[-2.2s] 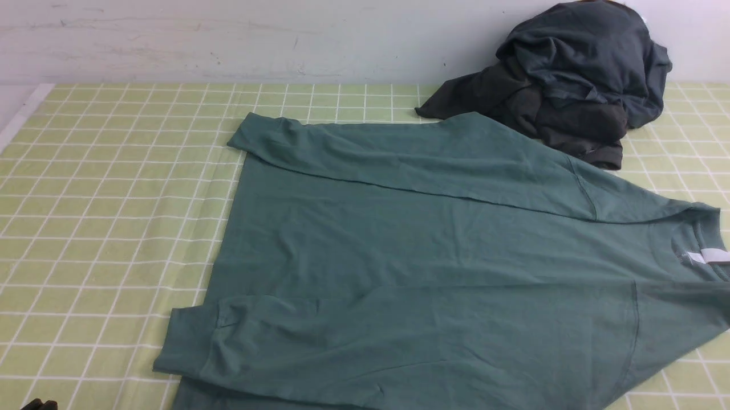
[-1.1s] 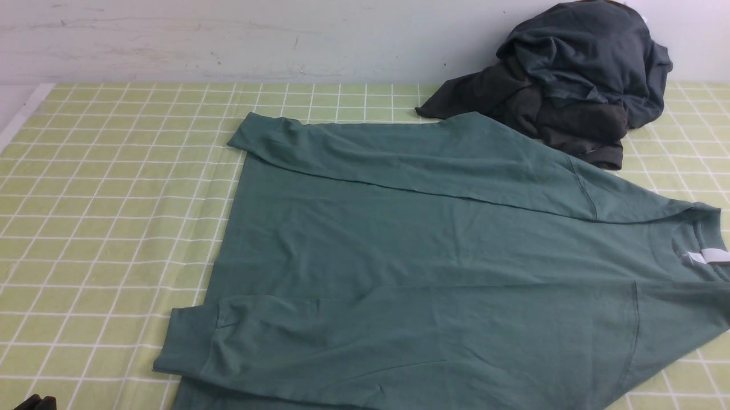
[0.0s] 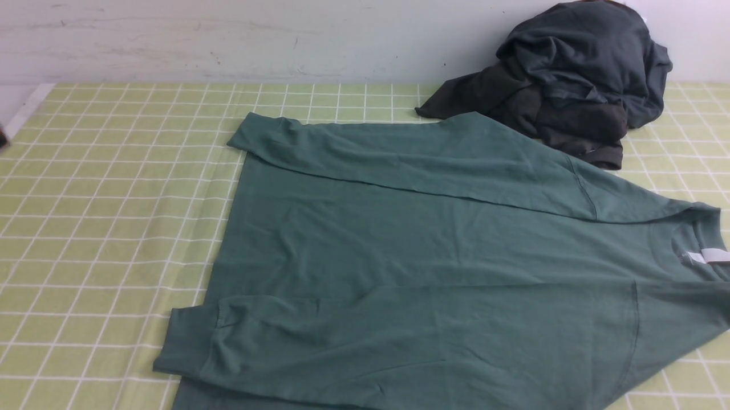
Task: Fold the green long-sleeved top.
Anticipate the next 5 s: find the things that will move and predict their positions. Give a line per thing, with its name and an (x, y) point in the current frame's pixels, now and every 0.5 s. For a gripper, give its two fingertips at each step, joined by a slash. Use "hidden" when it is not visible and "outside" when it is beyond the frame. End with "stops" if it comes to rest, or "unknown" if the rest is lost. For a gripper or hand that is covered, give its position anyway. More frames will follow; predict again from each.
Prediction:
robot's left gripper: outside (149, 293)/(152, 293) (166, 299)/(176, 300) (173, 321)/(190, 323) (186, 169)/(186, 169) (203, 168)/(205, 168) (187, 117)/(222, 120) (235, 135)/(254, 134) (237, 113)/(239, 113) (173, 184)/(175, 184) (150, 273)/(168, 277)
robot's right gripper: outside (702, 349)/(702, 349) (641, 342)/(641, 342) (635, 341)/(635, 341) (635, 341)/(635, 341) (628, 340)/(628, 340) (626, 337)/(627, 337) (626, 336)/(627, 336) (626, 337)/(626, 337) (621, 342)/(622, 342) (616, 354)/(616, 354)

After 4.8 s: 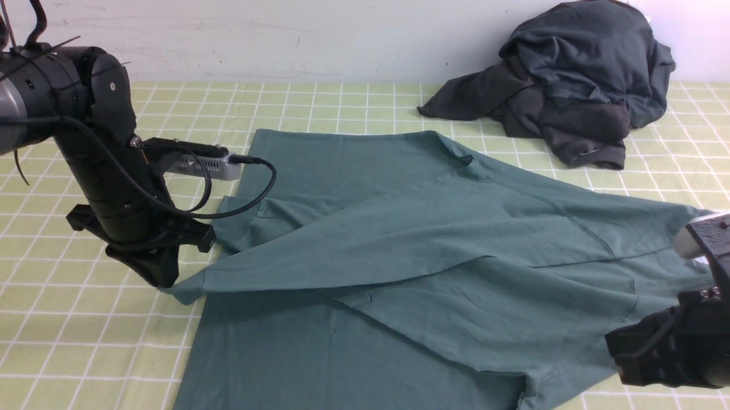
green long-sleeved top: (440, 277) (440, 277) (440, 277) (439, 278) (439, 278) (438, 279) (437, 279) (437, 279) (416, 223) (433, 197) (442, 191)
robot's left gripper: (162, 277)/(167, 278) (164, 315)/(191, 334) (200, 395)/outside outside outside (206, 409)/(206, 409) outside outside (205, 189)/(205, 189) (241, 97)/(241, 97) (224, 97)/(253, 103)
robot's right gripper: (616, 345)/(617, 345) (610, 367)/(610, 367) (580, 358)/(580, 358) (578, 365)/(578, 365) (576, 366)/(576, 366) (560, 322)/(560, 322) (655, 348)/(650, 316) (644, 345)/(644, 340) (646, 229)/(646, 228) (596, 151)/(597, 151) (602, 148)/(626, 141)

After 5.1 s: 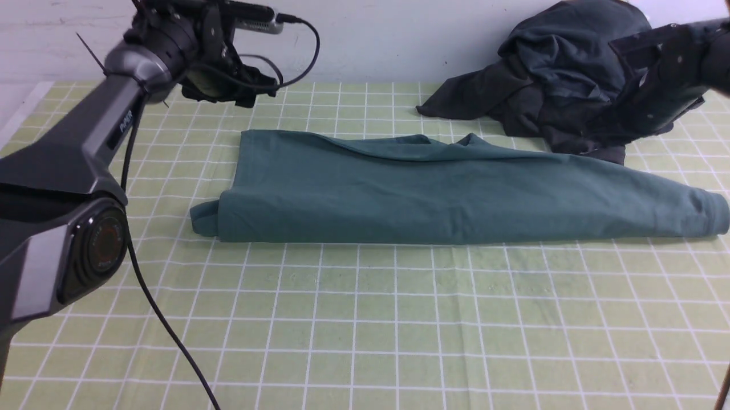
green long-sleeved top: (443, 192) (443, 192) (443, 184) (443, 184) (443, 184) (449, 183) (484, 175) (519, 166) (447, 187) (441, 192) (441, 192)
robot's left gripper: (225, 96)/(252, 101) (326, 178)/(326, 178) (330, 178)/(330, 178) (282, 52)/(282, 52) (132, 142)/(132, 143) (75, 371)/(75, 371) (91, 364)/(91, 364) (94, 359)/(94, 359) (100, 361)/(100, 361) (99, 361)/(99, 361) (100, 350)/(100, 350)
robot's right gripper: (603, 145)/(623, 140) (451, 161)/(451, 161) (555, 57)/(558, 56) (540, 124)/(540, 124) (596, 203)/(601, 203) (691, 188)/outside (676, 197)/(683, 201) outside (388, 97)/(394, 96) (363, 93)/(389, 84) (332, 192)/(332, 192)

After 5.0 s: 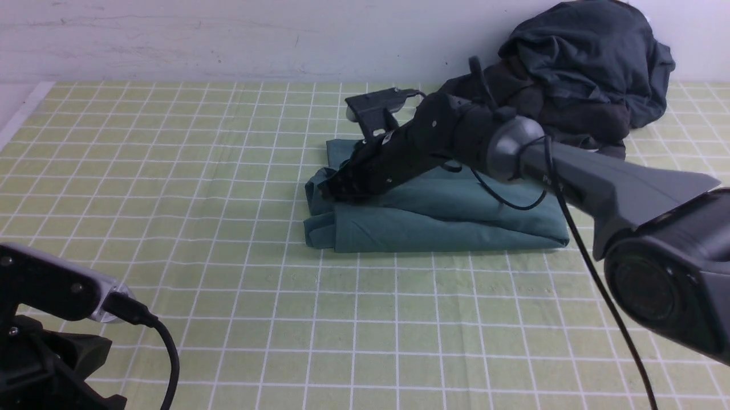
robot's left gripper: (100, 350)/(100, 350) (53, 316)/(53, 316) (23, 317)/(23, 317) (23, 317)/(24, 318) (24, 318)/(24, 319) (24, 318)/(24, 319) (25, 323)/(25, 323) (25, 325)/(26, 325) (43, 400)/(43, 400) outside outside
robot's right gripper: (334, 190)/(335, 190) (416, 30)/(416, 30) outside outside (728, 361)/(728, 361) outside outside stops

